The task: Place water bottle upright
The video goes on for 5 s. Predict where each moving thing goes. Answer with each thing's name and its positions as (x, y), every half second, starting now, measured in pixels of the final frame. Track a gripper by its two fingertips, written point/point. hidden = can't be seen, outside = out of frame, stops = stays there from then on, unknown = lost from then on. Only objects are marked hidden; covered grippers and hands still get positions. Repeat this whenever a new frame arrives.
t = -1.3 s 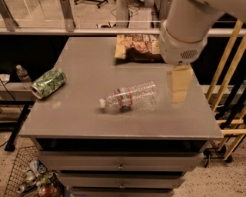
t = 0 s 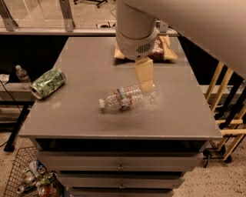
clear plastic water bottle: (130, 96) (130, 96) (130, 96) (130, 96) (130, 96) (130, 96) (130, 96) (132, 94) (142, 84) (149, 75) (147, 73)
robot gripper: (148, 96)/(125, 48) (136, 99)/(109, 56) (132, 105)/(109, 64) (130, 110)/(111, 71) (132, 114)/(115, 76) (133, 115)/(119, 81) (130, 111)/(123, 88) (130, 107)/(124, 87) (137, 95)/(134, 75) (143, 85)/(142, 64) (141, 83)/(141, 61)

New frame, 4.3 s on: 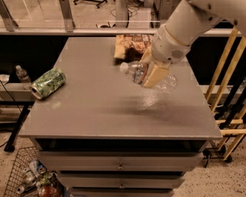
clear plastic water bottle: (149, 76) (148, 74) (146, 72) (152, 66) (158, 59) (162, 60) (164, 63) (163, 67) stops
robot gripper: (143, 86)/(143, 65) (141, 84)/(142, 62) (140, 82)/(141, 60) (144, 74)/(146, 54) (149, 67)/(152, 49) (152, 65)/(159, 50) (155, 67)/(162, 53) (154, 71)/(162, 58) (153, 71)/(161, 58) (152, 71)/(160, 58) (149, 75)/(163, 53)

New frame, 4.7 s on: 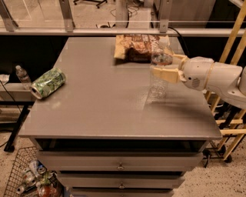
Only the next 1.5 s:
robot gripper: (151, 70)/(159, 57) (148, 78)/(165, 51) (148, 82)/(171, 48) (149, 83)/(175, 47)

